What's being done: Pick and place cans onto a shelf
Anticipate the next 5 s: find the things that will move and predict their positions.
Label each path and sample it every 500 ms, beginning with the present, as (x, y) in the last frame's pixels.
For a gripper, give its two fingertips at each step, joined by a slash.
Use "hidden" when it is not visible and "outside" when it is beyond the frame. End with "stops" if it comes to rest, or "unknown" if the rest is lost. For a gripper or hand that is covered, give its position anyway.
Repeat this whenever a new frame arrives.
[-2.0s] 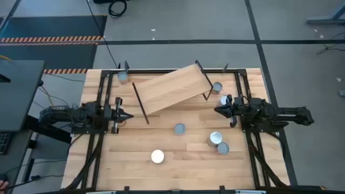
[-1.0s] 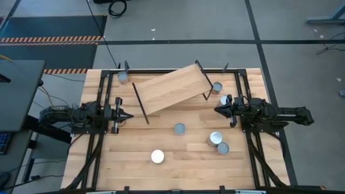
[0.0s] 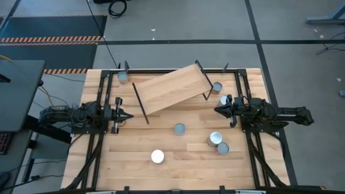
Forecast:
robot's right gripper: (214, 109)/(214, 108) (214, 109)/(214, 108) (215, 108)/(215, 107) (220, 97)/(220, 97) (225, 92)/(226, 91) (226, 103)/(230, 92) (225, 103)/(227, 91) (221, 103)/(224, 91) (218, 100)/(229, 93) (220, 105)/(231, 99) (226, 105)/(233, 98)

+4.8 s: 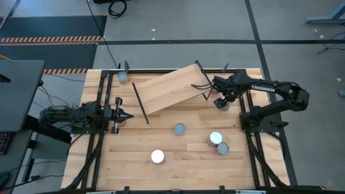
tall can with blue and yellow label: (225, 103) (220, 101) (202, 86) (196, 78) (194, 76) (195, 75) (192, 72) (191, 70) stops
robot's left gripper: (133, 116)/(133, 117) (133, 116)/(133, 117) (133, 116)/(133, 116) (129, 112)/(129, 113) (120, 103)/(120, 104) (110, 89)/(110, 89) (120, 88)/(120, 89) (121, 93)/(121, 93) (124, 100)/(124, 100) (125, 104)/(124, 104) (125, 104)/(124, 104)
robot's right gripper: (223, 105)/(231, 99) (218, 102)/(227, 96) (194, 86)/(204, 80) (191, 77)/(202, 73) (190, 71)/(202, 67) (198, 80)/(207, 74) (193, 77)/(198, 75) (194, 73)/(200, 71) (193, 76)/(198, 73) (202, 123)/(207, 113) (209, 140)/(218, 128)

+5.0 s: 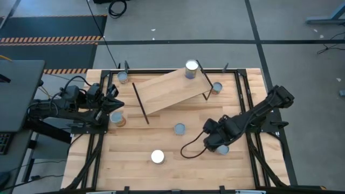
tall can with silver lid: hidden hidden hidden (200, 116) (201, 104) (202, 93) (202, 86) (200, 84) stops
robot's left gripper: (125, 104)/(124, 104) (125, 104)/(124, 104) (125, 104)/(124, 104) (124, 104)/(124, 104) (125, 104)/(124, 104) (124, 104)/(124, 104) (124, 104)/(124, 104) (125, 104)/(124, 104) (124, 104)/(124, 104) (121, 97)/(121, 97) (124, 88)/(124, 88)
robot's right gripper: (209, 140)/(218, 128) (209, 142)/(218, 132) (212, 146)/(218, 135) (201, 120)/(205, 110) (200, 87)/(208, 80) (196, 85)/(207, 79) (204, 84)/(213, 76) (203, 90)/(212, 81) (201, 87)/(209, 79) (220, 70)/(231, 66) (217, 69)/(228, 75)

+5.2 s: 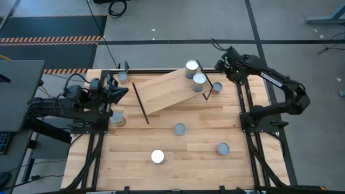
robot's left gripper: (129, 89)/(129, 90) (133, 84)/(133, 90) (132, 83)/(133, 90) (132, 83)/(133, 90) (132, 83)/(133, 90) (131, 82)/(131, 89) (130, 79)/(131, 86) (130, 78)/(131, 85) (130, 77)/(131, 84) (129, 75)/(130, 80) (134, 74)/(136, 79)
robot's right gripper: (219, 73)/(228, 80) (211, 82)/(221, 89) (215, 80)/(224, 88) (212, 78)/(221, 86) (212, 79)/(220, 86) (210, 77)/(218, 84) (211, 77)/(219, 85) (205, 81)/(214, 85) (204, 82)/(212, 86) (211, 76)/(221, 77) (212, 78)/(221, 78)

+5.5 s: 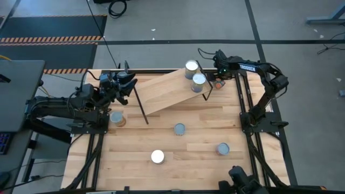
short can with orange label: (219, 84) (222, 83) (225, 80) (221, 81) (221, 76) (223, 68) (202, 67) (178, 95) (177, 93) stops
robot's left gripper: (135, 74)/(137, 79) (135, 74)/(137, 79) (136, 74)/(138, 80) (136, 74)/(138, 80) (137, 76)/(138, 82) (139, 81)/(139, 87) (141, 87)/(140, 93) (141, 87)/(140, 93) (142, 89)/(141, 94) stops
robot's right gripper: (212, 80)/(222, 79) (216, 79)/(227, 76) (217, 80)/(228, 75) (214, 81)/(225, 80) (215, 78)/(225, 80) (219, 63)/(228, 64) (195, 65)/(202, 59) (172, 93)/(181, 86) (171, 91)/(181, 87) (169, 87)/(181, 81) (166, 97)/(179, 90)

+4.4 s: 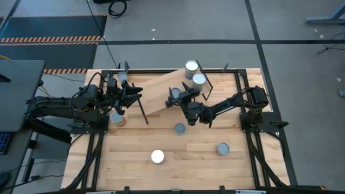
short can with orange label: (175, 94) (175, 94) (175, 94) (176, 87) (176, 84) (176, 84) (176, 84) (176, 84) (176, 84) hidden hidden
robot's left gripper: (143, 89)/(142, 95) (143, 89)/(142, 95) (144, 96)/(141, 101) (144, 99)/(141, 105) (144, 99)/(141, 105) (145, 101)/(142, 106) stops
robot's right gripper: (170, 87)/(182, 82) (166, 91)/(179, 84) (166, 110)/(177, 105) (167, 99)/(177, 93) (161, 109)/(169, 102) (178, 135)/(181, 121) (177, 135)/(175, 122) (180, 138)/(177, 125) (182, 134)/(179, 124) (173, 106)/(172, 95) (176, 97)/(177, 86)

